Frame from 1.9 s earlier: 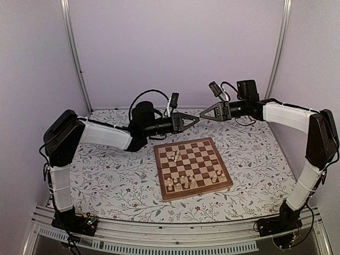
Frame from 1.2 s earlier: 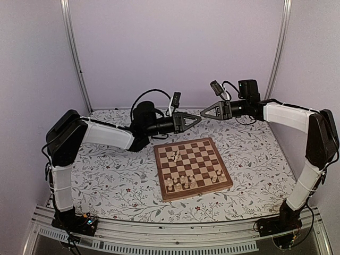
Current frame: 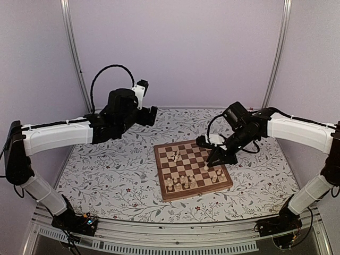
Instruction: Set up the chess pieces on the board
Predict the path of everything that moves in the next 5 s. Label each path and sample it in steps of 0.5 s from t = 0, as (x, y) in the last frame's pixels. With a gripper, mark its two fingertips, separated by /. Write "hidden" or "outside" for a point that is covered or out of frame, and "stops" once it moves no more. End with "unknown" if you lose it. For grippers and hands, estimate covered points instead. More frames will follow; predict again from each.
light wooden chess bishop: (207, 166) (204, 176) (201, 181) stops
robot's left gripper: (134, 102)/(156, 109) (133, 102)/(155, 108) (133, 102)/(155, 108) (134, 102)/(156, 109) (139, 105)/(160, 112) (165, 140)/(172, 145) (174, 156)/(178, 158) (175, 159)/(179, 161) (175, 159)/(176, 160) (173, 162)/(174, 163) (175, 162)/(177, 163)
robot's right gripper: (208, 165)/(208, 163) (204, 179)/(204, 176) (202, 182)/(202, 179) (200, 183)/(199, 178) (201, 180)/(200, 170) (218, 133)/(222, 121) (214, 144)/(217, 134) (214, 145)/(217, 136) (213, 146)/(216, 137) (204, 142)/(207, 135) (192, 147)/(194, 145)

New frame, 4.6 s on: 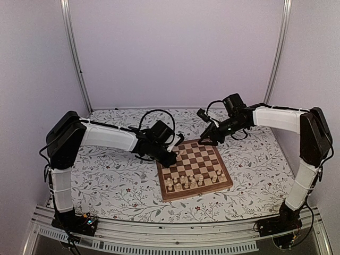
light wooden chess piece: (177, 155) (179, 155) (180, 156) (182, 157) (182, 157) (183, 156) (191, 143) (208, 141) (213, 170) (207, 173) (208, 180)
robot's left gripper: (174, 162)/(175, 163) (176, 162)/(178, 163) (178, 162)/(179, 163) (178, 162)/(179, 163) (179, 162)/(180, 163) (179, 162)/(180, 163) (175, 162)/(177, 162) (175, 163)/(176, 163) (173, 161)/(177, 163) (171, 155)/(176, 157) (169, 153)/(174, 156)
robot's right gripper: (199, 143)/(202, 137) (190, 148)/(192, 146) (187, 150)/(189, 150) (186, 152)/(187, 152) (185, 150)/(186, 151) (185, 151)/(185, 151) (194, 136)/(194, 136) (211, 138)/(212, 136) (213, 167)/(213, 165) (207, 171)/(207, 169) (208, 178)/(207, 176)

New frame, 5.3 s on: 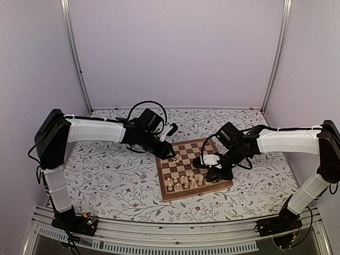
light wooden pawn: (178, 156) (178, 156) (178, 156) (179, 157) (180, 158) (181, 158) (181, 158) hidden (185, 155) (182, 158) (180, 161)
robot's left gripper: (169, 153)/(174, 156) (169, 153)/(174, 156) (167, 154)/(173, 157) (168, 156)/(175, 160) (174, 156)/(179, 159) (175, 156)/(180, 159) (175, 152)/(181, 155) (180, 159)/(184, 161) (181, 157)/(183, 158) (177, 164)/(179, 165) (176, 167)/(177, 167)
robot's right gripper: (207, 180)/(207, 178) (207, 180)/(207, 176) (207, 173)/(206, 164) (203, 153)/(204, 146) (198, 149)/(200, 143) (197, 151)/(199, 145) (197, 151)/(199, 145) (198, 150)/(200, 144) (198, 150)/(200, 144) (195, 141)/(198, 137) (190, 148)/(192, 146)

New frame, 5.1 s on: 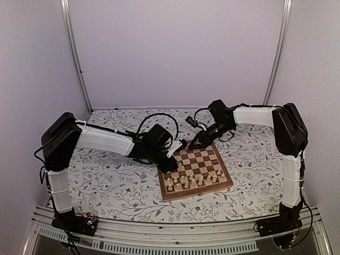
light wooden pawn: (180, 162) (185, 160) (187, 154) (190, 146) (189, 146) (190, 146) (192, 146) stops
robot's left gripper: (176, 167)/(177, 168) (181, 162)/(181, 163) (179, 155)/(180, 155) (178, 154)/(180, 155) (175, 142)/(182, 146) (181, 138)/(189, 142) (184, 139)/(192, 143) (184, 142)/(191, 145) (185, 142)/(192, 145) (173, 132)/(181, 135) (169, 137)/(177, 140)
robot's right gripper: (190, 149)/(192, 146) (188, 153)/(189, 151) (189, 155)/(191, 152) (199, 149)/(200, 143) (201, 139)/(203, 133) (204, 141)/(207, 135) (204, 142)/(207, 137) (204, 142)/(207, 137) (204, 141)/(207, 136) (198, 144)/(202, 139) (190, 144)/(195, 139)

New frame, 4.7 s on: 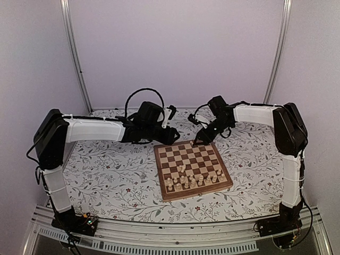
light wooden pawn: (192, 143) (192, 143) (193, 143) (195, 140) (195, 136) (195, 136) (196, 136) (197, 137) (200, 153) (201, 164) (198, 173)
robot's left gripper: (170, 133)/(179, 137) (168, 138)/(177, 141) (167, 138)/(176, 141) (172, 133)/(181, 134) (186, 131)/(192, 129) (191, 136)/(194, 133) (193, 137)/(195, 136) (196, 136)/(196, 135) (196, 149)/(197, 150) (201, 161)/(202, 162) (199, 171)/(200, 172)
robot's right gripper: (195, 143)/(199, 139) (189, 147)/(194, 142) (192, 145)/(194, 143) (195, 143)/(197, 142) (197, 139)/(198, 137) (197, 138)/(197, 136) (196, 139)/(197, 137) (197, 139)/(199, 134) (228, 131)/(232, 123) (231, 131)/(236, 124) (231, 132)/(235, 125)

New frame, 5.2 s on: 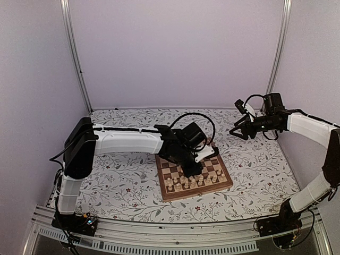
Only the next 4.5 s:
light wooden pawn: (183, 168) (183, 168) (183, 168) (183, 168) (183, 168) hidden hidden hidden (183, 164) (186, 160)
robot's left gripper: (199, 172)/(200, 174) (199, 175)/(200, 177) (198, 171)/(201, 177) (183, 152)/(187, 156) (176, 162)/(181, 165) (179, 167)/(184, 171) (181, 169)/(184, 171) (180, 169)/(181, 171) (177, 166)/(178, 167) (181, 162)/(182, 162)
robot's right gripper: (230, 132)/(235, 125) (230, 133)/(235, 126) (230, 133)/(235, 126) (230, 136)/(234, 129) (229, 139)/(232, 133) (229, 140)/(232, 134) (229, 140)/(232, 134) (223, 143)/(227, 137) (215, 144)/(218, 137) (199, 157)/(199, 148)

